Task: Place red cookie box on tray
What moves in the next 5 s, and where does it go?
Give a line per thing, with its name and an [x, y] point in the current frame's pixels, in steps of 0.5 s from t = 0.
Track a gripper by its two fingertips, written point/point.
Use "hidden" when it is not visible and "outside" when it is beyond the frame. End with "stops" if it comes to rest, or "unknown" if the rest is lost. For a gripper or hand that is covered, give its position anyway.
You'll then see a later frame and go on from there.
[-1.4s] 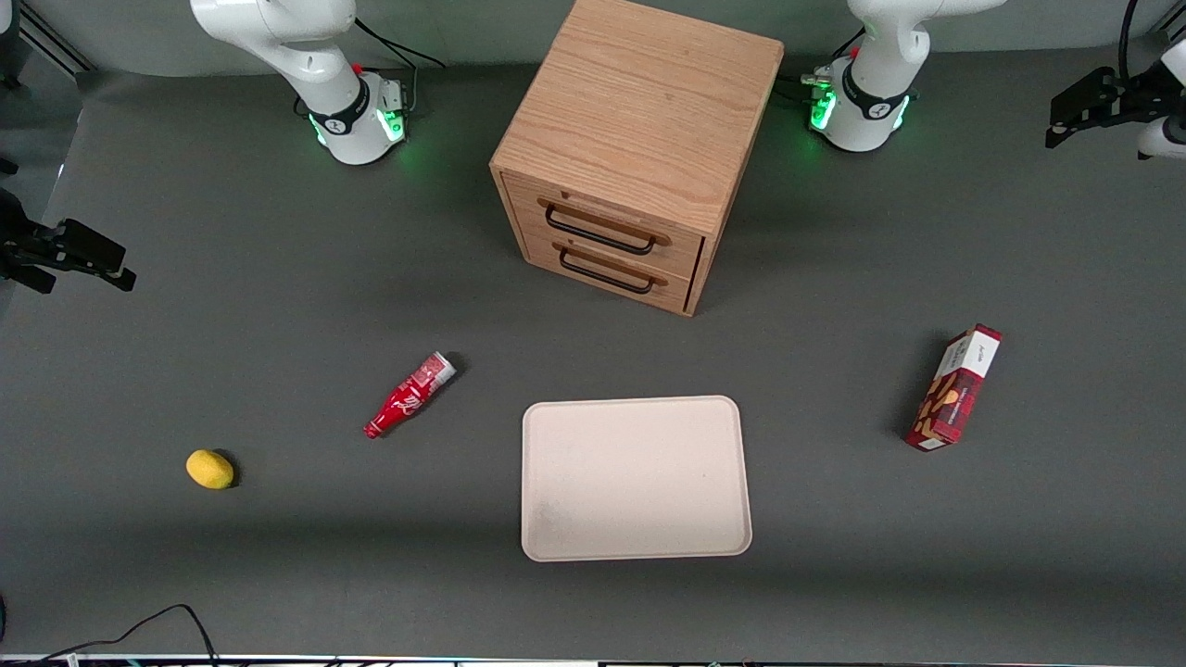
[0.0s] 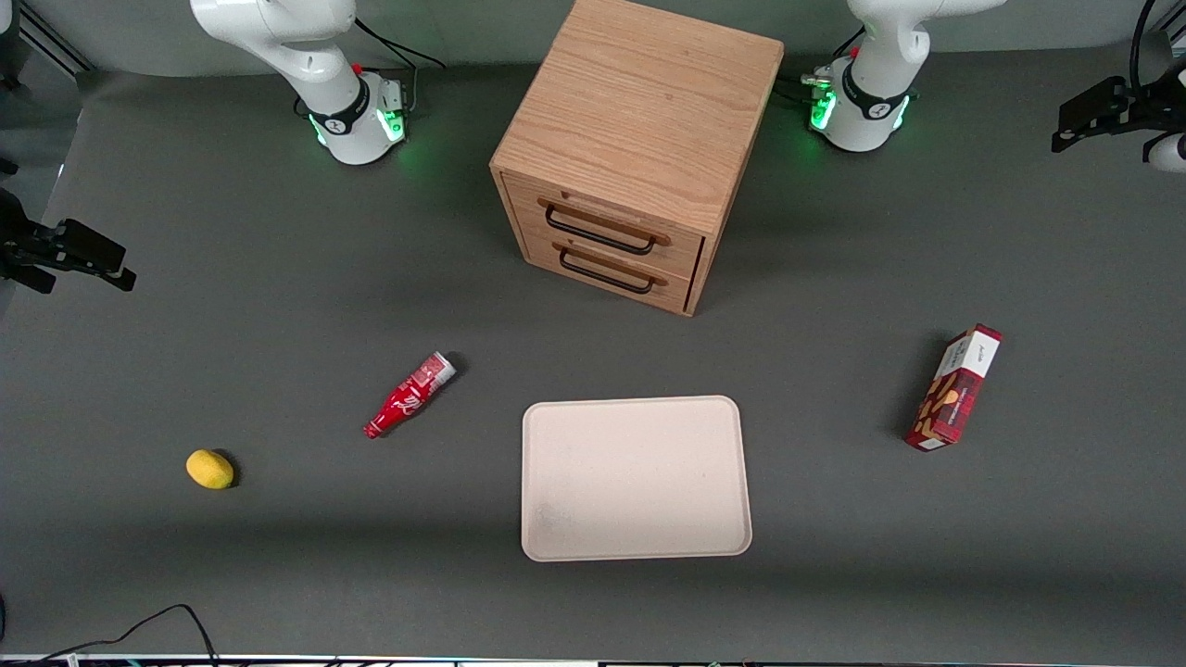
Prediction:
red cookie box: [954, 387] [954, 387] [954, 387] [954, 387] [954, 387] [954, 387] [954, 387] [953, 387] [951, 387] [954, 387] [1002, 373]
gripper: [1055, 146]/[1140, 155] [1088, 198]/[1177, 217] [1066, 309]/[1137, 341] [995, 354]/[1052, 385] [968, 356]/[1021, 385] [965, 355]/[1017, 383] [948, 358]/[998, 385] [933, 367]/[981, 393] [940, 377]/[960, 389] [945, 380]/[961, 389] [995, 365]/[1013, 375]

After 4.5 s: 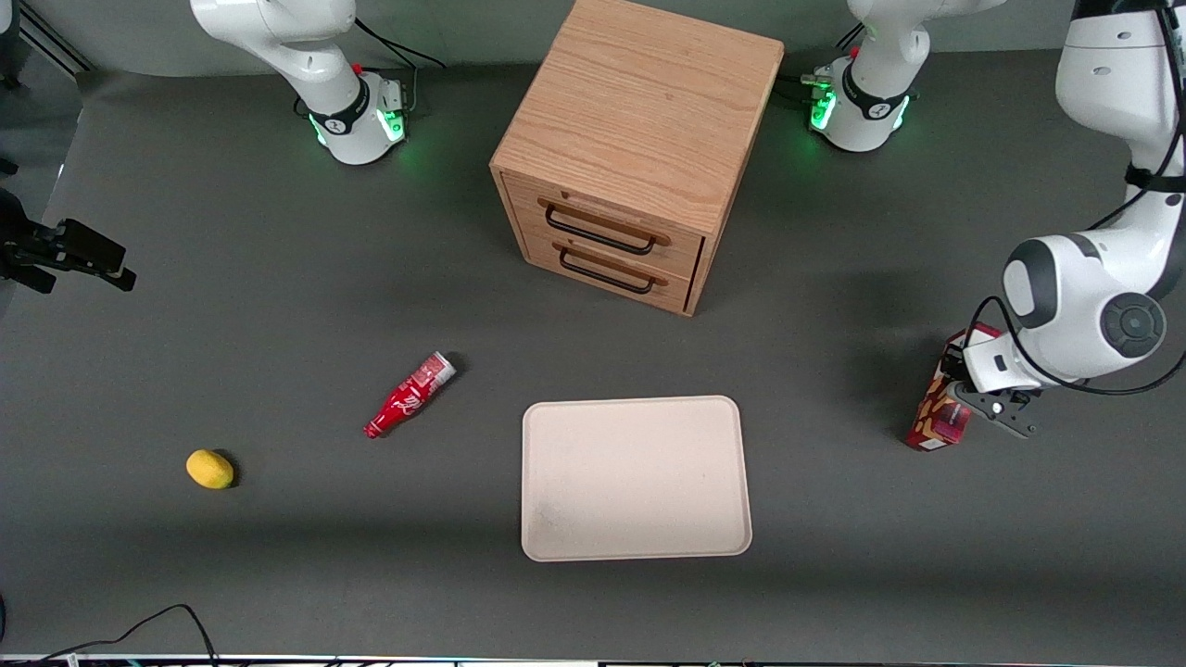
red cookie box: [954, 387] [1004, 370] [1017, 307] [874, 325] [779, 395] [743, 429] [733, 442] [724, 456] stops
gripper: [946, 380]/[962, 389] [999, 362]/[1017, 373] [1006, 297]/[1029, 304] [843, 296]/[867, 298] [766, 391]/[786, 392] [730, 424]/[749, 425] [718, 430]/[736, 431] [707, 444]/[725, 446] [714, 456]/[732, 456] [707, 460]/[758, 461] [740, 427]/[806, 424]

